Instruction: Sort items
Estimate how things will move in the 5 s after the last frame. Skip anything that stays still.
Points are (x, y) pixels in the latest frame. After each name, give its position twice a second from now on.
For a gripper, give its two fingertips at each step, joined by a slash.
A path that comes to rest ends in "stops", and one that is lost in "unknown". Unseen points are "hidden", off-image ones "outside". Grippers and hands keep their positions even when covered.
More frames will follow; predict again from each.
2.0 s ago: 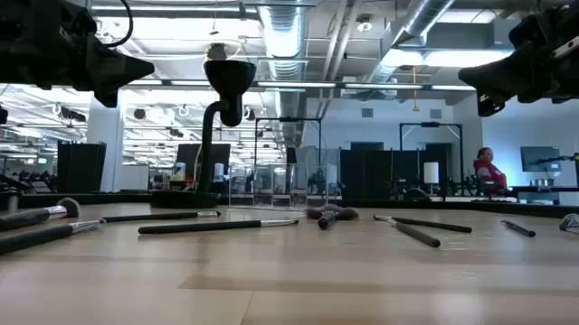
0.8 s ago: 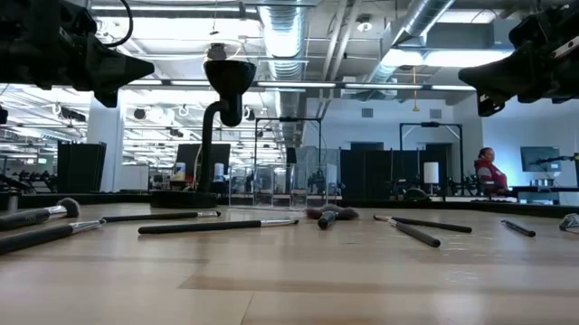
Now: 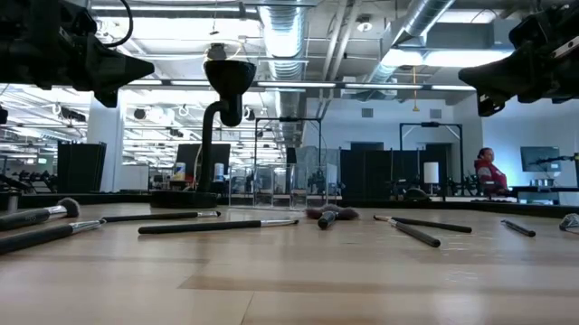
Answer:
large makeup brush with rose-gold ferrule: (575, 223) (575, 223) (575, 223) (575, 223) (575, 223) (575, 223) (575, 223) (575, 223) (575, 223) (569, 224) (560, 224)
thin black fine-tipped brush: (518, 227) (518, 227) (518, 227) (518, 227) (518, 227) (518, 227) (518, 227) (518, 227) (518, 227) (504, 227) (483, 226)
robot's left gripper: (152, 70)/(152, 70) (152, 69)/(152, 69) (149, 34)/(149, 34) (156, 49)/(156, 49) (169, 65)/(168, 62) (171, 63)/(170, 55) (161, 22)/(159, 13) (202, 20)/(202, 11) (212, 16)/(211, 7) stops
robot's right gripper: (459, 75)/(459, 75) (459, 75)/(459, 75) (459, 75)/(459, 75) (459, 61)/(459, 61) (463, 20)/(463, 20) (462, 8)/(455, 21) (447, 11)/(445, 33) (536, 114)/(552, 132) outside (563, 223)/outside (517, 214)/(533, 218)

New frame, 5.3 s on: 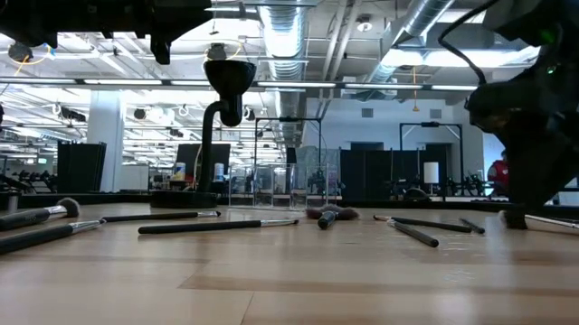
large makeup brush with rose-gold ferrule: (555, 225) (551, 222) (467, 133) (369, 99) (310, 137) (308, 160) (317, 167) (320, 171) stops
slim black brush with silver ferrule: (161, 217) (161, 217) (161, 217) (161, 217) (161, 217) (161, 217) (161, 217) (161, 217) (160, 216) (163, 192) (173, 116)
robot's left gripper: (212, 13)/(210, 4) (212, 13)/(210, 4) (212, 12)/(210, 3) (211, 9)/outside (212, 11)/(210, 2) (210, 45)/(208, 38) (184, 134)/(182, 128) (198, 181)/(201, 180) (198, 222)/(202, 222) (200, 220)/(200, 220) (218, 70)/(218, 70)
robot's right gripper: (514, 203)/(528, 208) (521, 237)/(529, 238) (445, 153)/(446, 154) (332, 14)/(333, 15) (295, 116)/(297, 116) (292, 133)/(299, 135) (287, 117)/(298, 120) (300, 22)/(309, 30) (297, 29)/(305, 39) (294, 26)/(300, 37) (292, 34)/(296, 49)

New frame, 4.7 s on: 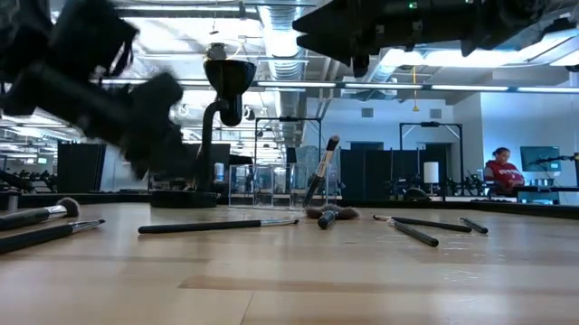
slim black brush with silver ferrule: (165, 177) (179, 75) (180, 86) (180, 86) (183, 90) (188, 100) (212, 108) (288, 128) (296, 159) (287, 173) (285, 175)
robot's left gripper: (216, 173)/(217, 173) (214, 60)/(214, 60) (216, 73)/(216, 73) (216, 72)/(216, 72) (216, 71)/(217, 71) (217, 71)/(217, 71) (216, 77)/(216, 77) (218, 74)/(218, 74) (220, 71)/(219, 68) (196, 105)/(192, 95) (196, 104)/(193, 95)
robot's right gripper: (293, 29)/(296, 42) (273, 50)/(278, 64) (224, 68)/(232, 79) (221, 72)/(228, 83) (222, 71)/(222, 71) (221, 69)/(222, 70) (235, 73)/(235, 73) (306, 93)/(306, 93) (297, 134)/(298, 134) (301, 112)/(307, 115) (394, 122)/(407, 128)

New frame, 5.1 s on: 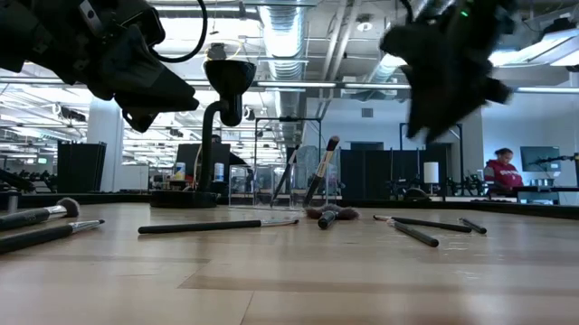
thin black fine-tipped brush: (473, 226) (473, 226) (475, 225) (476, 221) (452, 209) (434, 121) (448, 152) (455, 211) (428, 214) (409, 214) (408, 214)
black eyeshadow brush: (422, 223) (422, 223) (422, 223) (422, 223) (422, 223) (419, 218) (413, 215) (413, 224) stops
robot's left gripper: (196, 104)/(193, 95) (194, 103)/(189, 93) (193, 103)/(189, 93) (193, 103)/(189, 94) (193, 103)/(189, 93) (198, 91)/(194, 80) (209, 77)/(205, 65) stops
robot's right gripper: (411, 141)/(427, 146) (451, 198)/(470, 197) (450, 229)/(461, 227) (431, 223)/(435, 222) (418, 216)/(420, 215) (390, 12)/(390, 12) (385, 39)/(385, 39) (371, 84)/(373, 84) (409, 63)/(412, 55) (412, 113)/(414, 115) (408, 192)/(407, 189)

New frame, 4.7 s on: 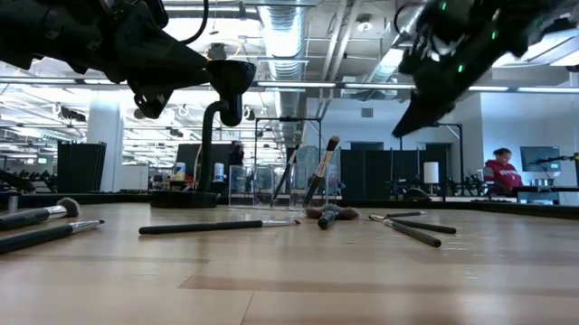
thin black fine-tipped brush: (405, 214) (410, 214) (408, 214) (407, 214) (406, 214) (407, 213) (397, 205) (348, 179) (310, 192) (304, 185) (295, 149)
robot's left gripper: (209, 75)/(206, 64) (209, 75)/(206, 64) (209, 75)/(206, 64) (209, 75)/(206, 64) (212, 75)/(210, 64) (213, 73)/(211, 62) (195, 72)/(186, 59) (284, 118)/(279, 113) (302, 169)/(300, 169) (294, 186)/(293, 188) (294, 182)/(294, 182)
robot's right gripper: (392, 139)/(394, 140) (413, 212)/(411, 208) (413, 223)/(413, 222) (396, 218)/(396, 217) (420, 228)/(421, 227) (420, 226)/(421, 226) (397, 203)/(397, 203) (371, 182)/(371, 182) (320, 190)/(320, 190) (308, 181)/(308, 182) (299, 172)/(300, 174)

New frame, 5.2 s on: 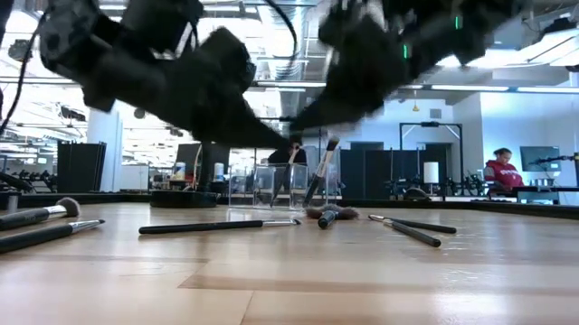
thin black fine-tipped brush: (289, 126) (241, 42) (221, 22) (211, 28) (208, 36) (224, 61) (271, 108) (267, 136) (261, 155) (254, 173) (251, 184)
robot's left gripper: (292, 144)/(292, 144) (231, 38)/(231, 37) (225, 23)/(224, 22) (224, 24)/(224, 24) (225, 26)/(223, 22) (228, 38)/(226, 30) (228, 40)/(226, 32) (228, 40)/(226, 32) (228, 40)/(226, 32) (221, 57)/(219, 49) (200, 52)/(193, 37)
robot's right gripper: (287, 125)/(288, 128) (288, 20)/(288, 27) (237, 19)/(241, 25) outside outside (233, 39)/(233, 40) (279, 87)/(279, 87) (266, 121)/(267, 121) (252, 144)/(256, 145) (255, 125)/(260, 125) (295, 85)/(298, 87)

